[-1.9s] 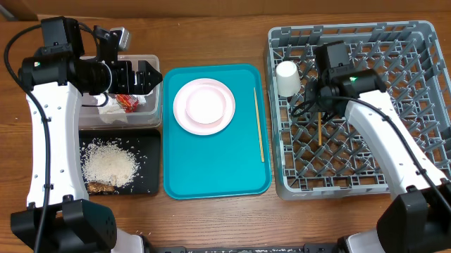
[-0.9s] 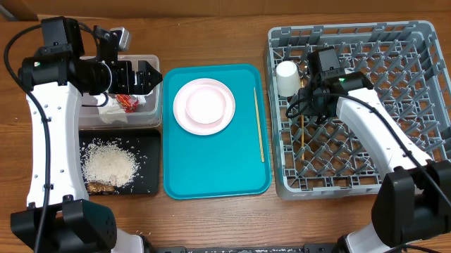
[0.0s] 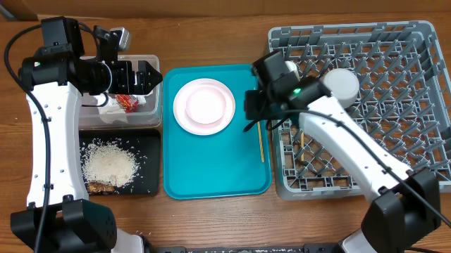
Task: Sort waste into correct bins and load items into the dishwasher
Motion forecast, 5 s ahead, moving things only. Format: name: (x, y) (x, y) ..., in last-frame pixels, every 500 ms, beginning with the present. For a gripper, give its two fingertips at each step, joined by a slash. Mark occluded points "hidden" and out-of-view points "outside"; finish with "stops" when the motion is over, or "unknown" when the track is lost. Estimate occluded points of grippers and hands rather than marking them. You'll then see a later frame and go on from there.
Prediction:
wooden chopstick: (259, 124) (259, 124) (259, 124) (258, 125) (254, 125) (249, 126) (250, 126) (256, 119) (270, 100) (291, 97) (307, 95)
robot's right gripper: (245, 108)/(257, 108) (238, 116)/(253, 115) (243, 116)/(262, 117) (245, 122)/(262, 123) (243, 126)/(258, 127) (247, 129)/(254, 129) (251, 130)/(252, 130) (249, 122)/(249, 122) (274, 101)/(274, 101) (307, 99)/(307, 99) (308, 96)/(309, 96)

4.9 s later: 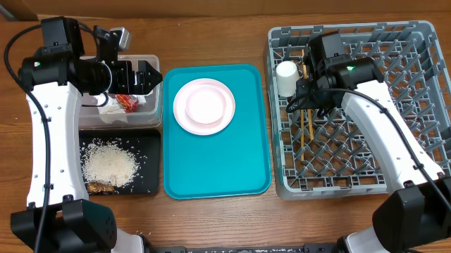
wooden chopstick: (307, 95) (308, 94) (308, 100) (308, 119) stops
robot's right gripper: (308, 98)/(308, 98) (308, 98)/(310, 97) (308, 100)/(314, 100) (292, 103)/(301, 103) (233, 105)/(242, 105) (188, 114)/(204, 108) (201, 107)/(218, 102) (221, 102)/(232, 100) (222, 106)/(230, 105) stops

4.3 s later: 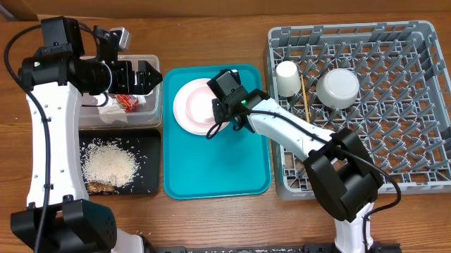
small pink bowl: (206, 105) (206, 105) (206, 105) (206, 105) (205, 105) (211, 101) (255, 85) (331, 98) (386, 119) (393, 130) (384, 134)
robot's right gripper: (225, 107)/(229, 107) (226, 107)/(229, 107) (225, 107)/(230, 107) (225, 107)/(229, 107) (225, 107)/(229, 107) (222, 98)/(222, 98) (261, 80)/(261, 80) (373, 101)/(373, 101) (430, 114)/(430, 114) (420, 115)/(420, 115) (402, 115)/(402, 115)

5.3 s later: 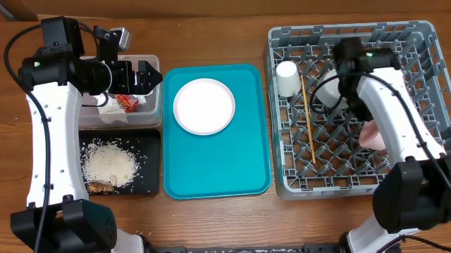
small pink bowl: (377, 131) (357, 124) (350, 123) (351, 124) (352, 124) (347, 125) stops
robot's right gripper: (389, 110)/(390, 109) (341, 114)/(354, 106) (305, 106)/(322, 99) (323, 100)/(343, 104) (358, 108)/(363, 111) (346, 120)/(348, 121) (340, 106)/(345, 110) (263, 92)/(272, 91) (197, 105)/(218, 98) (196, 105)/(212, 99) (187, 119)/(194, 116)

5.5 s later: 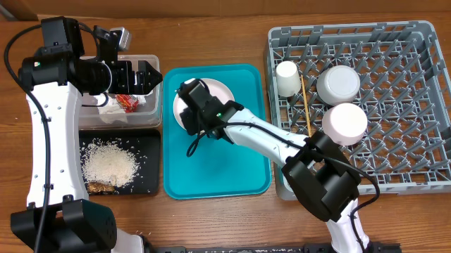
pale pink plate: (204, 107) (204, 107) (208, 105) (216, 103) (216, 103) (216, 103) (216, 103) (218, 105) (223, 106) (228, 108) (255, 106)
robot's right gripper: (191, 115)/(195, 113) (217, 105)/(217, 105) (235, 108)/(235, 108) (241, 109)/(241, 109) (201, 105)/(215, 102) (188, 115)/(200, 110) (188, 124)/(197, 120) (194, 125)/(196, 124) (196, 127)/(201, 124) (203, 121)/(204, 121) (216, 100)/(216, 100)

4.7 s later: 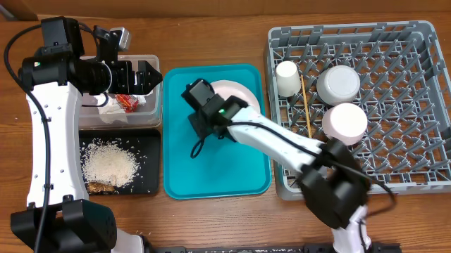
pale pink plate: (230, 108) (272, 104) (314, 100) (317, 100) (311, 102) (304, 104) stops
robot's right gripper: (206, 116)/(206, 116) (254, 86)/(254, 86) (314, 84)/(314, 84) (308, 91)/(308, 91) (305, 86)/(306, 87) (314, 79)/(317, 80) (314, 67)/(318, 71) (310, 56)/(320, 60) (349, 59)/(384, 74) (352, 61)/(387, 76) (352, 61)/(388, 76)

